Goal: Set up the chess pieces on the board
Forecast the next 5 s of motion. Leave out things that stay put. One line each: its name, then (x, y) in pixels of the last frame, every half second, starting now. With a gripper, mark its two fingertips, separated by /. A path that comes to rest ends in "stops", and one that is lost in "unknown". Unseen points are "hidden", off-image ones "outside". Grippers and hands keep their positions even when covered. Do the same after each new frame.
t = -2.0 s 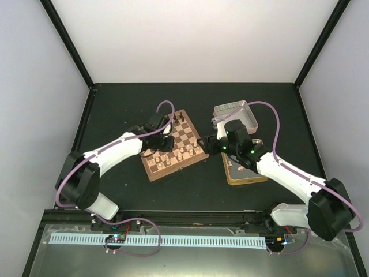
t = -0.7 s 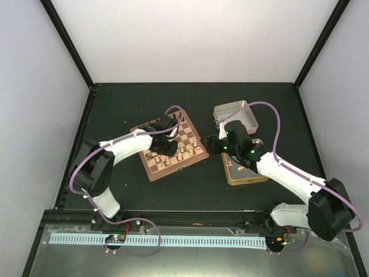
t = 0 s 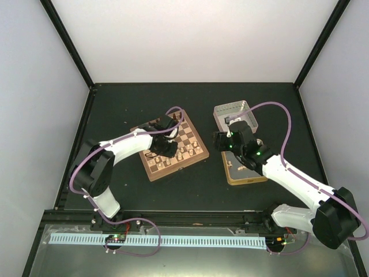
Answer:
light wooden pawn: (229, 164) (229, 164) (229, 164) (229, 164) (229, 164) hidden hidden hidden (202, 142) (196, 148) (195, 152)
robot's left gripper: (169, 153)/(173, 154) (169, 154)/(172, 154) (168, 152)/(174, 154) (169, 140)/(176, 142) (172, 140)/(179, 142) (172, 140)/(179, 142) (171, 139)/(179, 141) (172, 129)/(184, 135) (188, 137)/(190, 144) (194, 145)/(195, 146) (195, 149)/(196, 149)
robot's right gripper: (212, 135)/(225, 134) (214, 134)/(227, 134) (215, 135)/(229, 135) (232, 145)/(244, 148) (229, 162)/(235, 163) (230, 165)/(234, 165) (232, 161)/(236, 161) (218, 136)/(220, 135) (200, 148)/(200, 146) (196, 151)/(196, 149) (196, 154)/(196, 152)

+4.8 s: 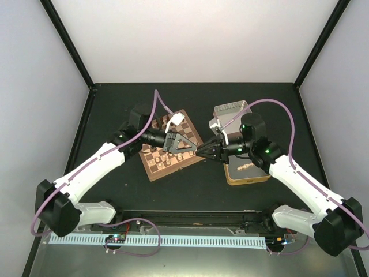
light wooden pawn: (195, 151) (195, 153) hidden hidden (190, 145) hidden hidden hidden hidden hidden (176, 152)
robot's left gripper: (195, 148)/(196, 149) (197, 150)/(197, 151) (196, 152)/(197, 153) (196, 153)/(196, 154) (181, 144)/(183, 144) (174, 148)/(176, 148) (176, 149)/(178, 150) (176, 150)/(179, 151) (175, 149)/(179, 151) (170, 143)/(176, 144) (152, 132)/(162, 134)
robot's right gripper: (196, 153)/(196, 151) (196, 156)/(196, 154) (196, 157)/(196, 156) (196, 157)/(197, 155) (198, 147)/(205, 140) (210, 138)/(221, 137) (210, 138)/(221, 137) (209, 138)/(220, 138) (209, 138)/(220, 138) (220, 136)/(232, 137) (247, 152)/(260, 157)

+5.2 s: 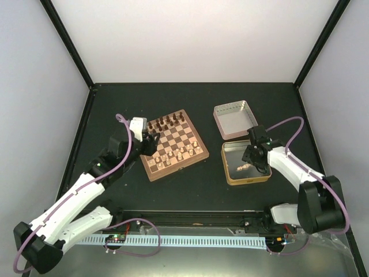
tall light wooden chess piece: (245, 167) (245, 168) (244, 169) (244, 169) (243, 161) (239, 154) (232, 154) (229, 154) (230, 154) (228, 150) (219, 142)
robot's left gripper: (147, 133)/(159, 134) (146, 132)/(158, 133) (147, 132)/(158, 134) (147, 132)/(159, 133) (150, 132)/(162, 134) (178, 135)/(188, 140) (214, 150)/(222, 158) (226, 154)/(232, 160) (228, 154)/(230, 156) (225, 153)/(227, 154) (213, 144)/(213, 146)
robot's right gripper: (247, 157)/(257, 162) (243, 160)/(249, 164) (243, 159)/(249, 162) (243, 163)/(249, 166) (244, 157)/(247, 159) (242, 142)/(244, 144) (234, 150)/(234, 153) (230, 150)/(230, 154) (231, 148)/(232, 158) (233, 138)/(239, 154) (226, 130)/(230, 137)

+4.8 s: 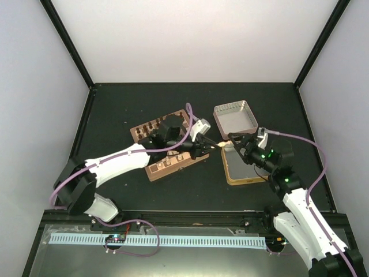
tall light wooden chess piece: (224, 144) (211, 137) (207, 140) (205, 138) (204, 132) hidden hidden hidden hidden hidden hidden
light wooden pawn: hidden hidden hidden hidden (165, 118) (134, 131) (133, 133) (132, 136) (133, 137) stops
robot's left gripper: (217, 146)/(218, 148) (201, 140)/(201, 142) (199, 142)/(199, 144) (197, 139)/(197, 141) (164, 121)/(166, 122) (132, 134)/(135, 134) (131, 140)/(133, 141) stops
robot's right gripper: (229, 134)/(235, 145) (223, 134)/(223, 134) (216, 137)/(214, 135) (213, 137)/(212, 137) (204, 131)/(206, 131) (181, 147)/(184, 146) (176, 156)/(178, 154) (172, 160)/(175, 158) (172, 160)/(175, 159) (171, 160)/(174, 158) (171, 159)/(176, 156)

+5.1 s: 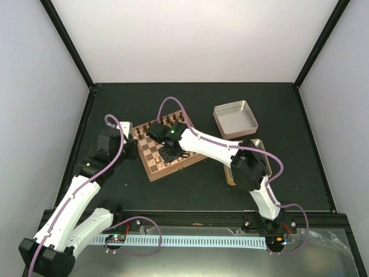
light wooden pawn: (135, 138) (154, 141) (166, 139) (166, 137) (165, 134) (165, 130) (159, 134) (150, 138) hidden hidden hidden
robot's left gripper: (133, 141)/(136, 142) (152, 143)/(154, 143) (165, 140)/(166, 142) (165, 137)/(166, 139) (162, 132)/(166, 138) (162, 128)/(163, 130) (157, 131)/(159, 131) (144, 141)/(146, 141) (141, 154)/(143, 155) (147, 158)/(149, 159) (170, 151)/(172, 152)
robot's right gripper: (170, 157)/(176, 153) (172, 143)/(183, 139) (168, 134)/(173, 134) (167, 134)/(167, 134) (168, 130)/(168, 131) (168, 127)/(168, 128) (173, 127)/(179, 131) (185, 127)/(196, 131) (188, 129)/(200, 132) (188, 129)/(200, 133) (204, 126)/(217, 131)

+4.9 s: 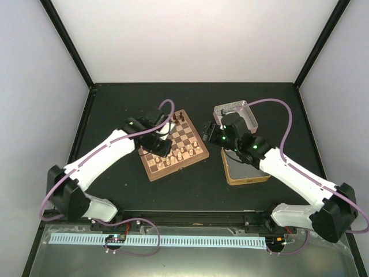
robot's left gripper: (166, 152)/(168, 152) (188, 148)/(190, 149) (186, 151)/(188, 152) (186, 151)/(188, 152) (185, 151)/(187, 152) (184, 151)/(188, 153) (184, 148)/(188, 151) (171, 140)/(179, 144) (155, 138)/(166, 142) (154, 134)/(166, 138) (157, 132)/(169, 137)
robot's right gripper: (200, 127)/(213, 132) (222, 130)/(235, 136) (224, 130)/(238, 137) (224, 130)/(238, 137) (223, 131)/(237, 138) (223, 131)/(236, 138) (223, 131)/(237, 138) (236, 143)/(251, 148) (226, 153)/(242, 157) (235, 159)/(249, 163) (236, 181)/(251, 183)

